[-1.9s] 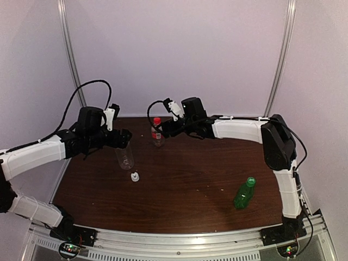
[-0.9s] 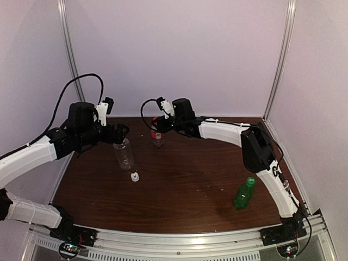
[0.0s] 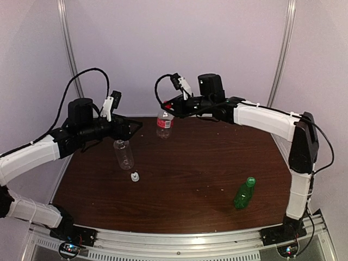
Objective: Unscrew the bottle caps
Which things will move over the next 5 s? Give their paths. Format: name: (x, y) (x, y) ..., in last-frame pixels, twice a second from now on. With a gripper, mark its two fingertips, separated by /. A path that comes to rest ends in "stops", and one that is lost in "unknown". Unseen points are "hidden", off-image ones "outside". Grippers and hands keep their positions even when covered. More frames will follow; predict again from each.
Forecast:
clear bottle with red label: (165, 122) (167, 132) (167, 136) (168, 132) (168, 128) (167, 128) (166, 131) (165, 140) (164, 139) (164, 134) (164, 132)
red bottle cap: (167, 105) (173, 109) (173, 113) (174, 109) (174, 105) (174, 105) (173, 107) (172, 114) (171, 113) (170, 109) (170, 107)
robot's left gripper: (128, 119)/(142, 125) (155, 128)/(161, 141) (164, 133)/(170, 147) (168, 137)/(171, 144) (167, 135)/(171, 141) (167, 134)/(170, 141) (166, 135)/(169, 142) (168, 145)/(167, 153) (167, 146)/(166, 153) (165, 139)/(167, 145) (164, 138)/(167, 144)
robot's right gripper: (162, 107)/(166, 105) (167, 112)/(169, 110) (168, 115)/(169, 114) (170, 110)/(171, 110) (173, 104)/(175, 103) (172, 104)/(174, 104) (171, 105)/(172, 105) (173, 114)/(170, 111) (172, 112)/(169, 108) (164, 108)/(171, 105) (165, 105)/(167, 104)

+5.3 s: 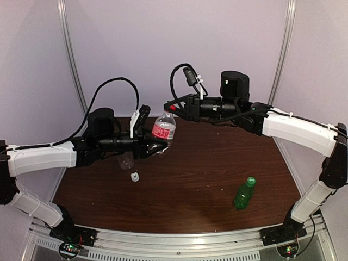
clear bottle with red label: (164, 132) (163, 142) (162, 140) (161, 135) (161, 133) (162, 142) (162, 141) (161, 137) (161, 134) (161, 134) (161, 141)
red bottle cap: (171, 108) (170, 116) (168, 114) (168, 110) (169, 109) (169, 115) (169, 115) (169, 112) (169, 110) (168, 110) (169, 116)
robot's left gripper: (164, 138)/(167, 145) (164, 147)/(164, 155) (163, 145)/(164, 152) (162, 139)/(164, 146) (162, 138)/(164, 145) (164, 142)/(164, 150) (163, 148)/(162, 156) (162, 142)/(163, 149) (161, 140)/(163, 147) (161, 140)/(163, 147) (162, 147)/(162, 155)
robot's right gripper: (165, 107)/(167, 106) (168, 118)/(165, 114) (168, 114)/(168, 106) (163, 107)/(171, 104) (163, 107)/(166, 106) (166, 114)/(166, 110) (173, 122)/(167, 114) (165, 107)/(170, 100) (161, 107)/(167, 105) (162, 108)/(165, 106) (166, 118)/(164, 113)

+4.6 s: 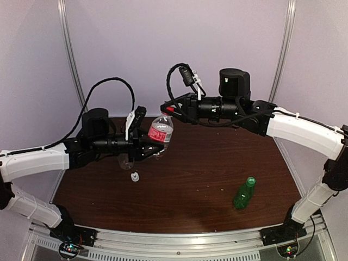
clear bottle with red label: (160, 134) (161, 144) (160, 139) (159, 134) (158, 133) (159, 143) (159, 141) (159, 139) (159, 136) (159, 137) (159, 140)
red bottle cap: (168, 110) (170, 118) (168, 113) (166, 109) (166, 108) (166, 116) (166, 114) (166, 112) (166, 110) (166, 111) (167, 114)
robot's left gripper: (160, 139)/(163, 147) (162, 149)/(161, 157) (160, 142)/(161, 150) (159, 139)/(161, 146) (158, 138)/(161, 146) (160, 146)/(160, 154) (160, 146)/(159, 154) (159, 141)/(161, 149) (159, 140)/(161, 147) (159, 140)/(161, 147) (160, 149)/(160, 158)
robot's right gripper: (162, 108)/(165, 106) (168, 120)/(165, 114) (170, 109)/(170, 99) (160, 106)/(169, 101) (161, 106)/(164, 105) (166, 117)/(164, 113) (173, 127)/(166, 116) (164, 107)/(170, 99) (160, 107)/(165, 104) (161, 108)/(163, 105) (167, 122)/(163, 115)

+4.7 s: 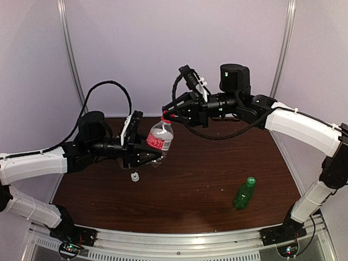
clear bottle with red label: (160, 141) (159, 139) (158, 137) (158, 134) (158, 136) (158, 143) (157, 139) (156, 136) (156, 142) (156, 145) (155, 142)
red bottle cap: (167, 115) (166, 113) (165, 111) (165, 109) (165, 111) (165, 116) (164, 113) (163, 110) (164, 115) (163, 118) (162, 114)
robot's left gripper: (160, 145)/(161, 153) (160, 146)/(159, 154) (158, 140)/(160, 148) (158, 139)/(160, 147) (158, 139)/(160, 146) (159, 146)/(159, 155) (156, 140)/(158, 148) (156, 139)/(158, 147) (156, 140)/(158, 148) (158, 151)/(156, 160) (157, 143)/(157, 152)
robot's right gripper: (164, 116)/(164, 111) (167, 119)/(165, 109) (163, 103)/(174, 96) (158, 106)/(166, 102) (158, 108)/(161, 105) (165, 121)/(163, 113) (162, 110)/(165, 102) (155, 106)/(160, 103) (156, 107)/(159, 104) (164, 122)/(160, 115) (171, 111)/(170, 99)

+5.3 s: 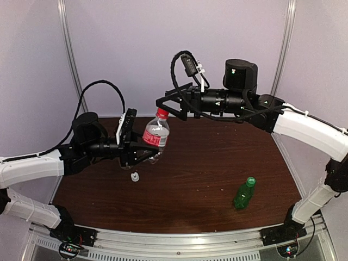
clear bottle with red label: (156, 139) (156, 138) (156, 140) (157, 145) (157, 142) (157, 140) (157, 138) (157, 141) (158, 150) (159, 143) (160, 135)
red bottle cap: (163, 112) (163, 112) (164, 113) (166, 118) (165, 115) (165, 113) (165, 112) (166, 114) (168, 122) (168, 117) (169, 111)
robot's left gripper: (157, 142)/(157, 150) (156, 142)/(158, 150) (157, 142)/(158, 150) (158, 148)/(157, 157) (158, 145)/(158, 154) (157, 143)/(158, 151) (157, 142)/(158, 150) (158, 144)/(158, 152) (160, 154)/(155, 163) (161, 143)/(160, 151) (159, 139)/(161, 146)
robot's right gripper: (157, 103)/(166, 95) (153, 111)/(158, 108) (155, 113)/(157, 109) (161, 123)/(158, 117) (163, 122)/(160, 110) (159, 108)/(167, 99) (158, 109)/(163, 106) (161, 114)/(161, 110) (165, 126)/(161, 119) (168, 116)/(168, 102) (159, 102)/(172, 97)

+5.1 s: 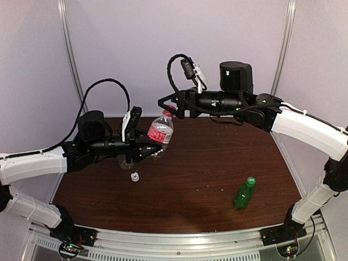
clear bottle with red label: (160, 134) (159, 133) (158, 133) (158, 143) (159, 146) (160, 146) (160, 148) (159, 146) (149, 133) (137, 120) (133, 119)
red bottle cap: (170, 110) (168, 109) (168, 108) (167, 116) (169, 118) (170, 119) (178, 139) (186, 180) (191, 201) (195, 205) (196, 205)
robot's left gripper: (158, 139)/(161, 146) (157, 137)/(159, 145) (156, 137)/(159, 145) (159, 145)/(158, 154) (160, 150)/(158, 159) (160, 149)/(158, 158) (162, 151)/(159, 160) (160, 152)/(157, 161) (150, 135)/(152, 143) (133, 125)/(140, 130) (129, 123)/(136, 129)
robot's right gripper: (159, 102)/(171, 99) (159, 104)/(168, 102) (159, 107)/(163, 106) (163, 118)/(163, 113) (168, 124)/(165, 118) (168, 122)/(165, 116) (172, 123)/(167, 116) (173, 116)/(170, 110) (189, 121)/(195, 112) (184, 179)/(189, 167) (192, 205)/(196, 192)

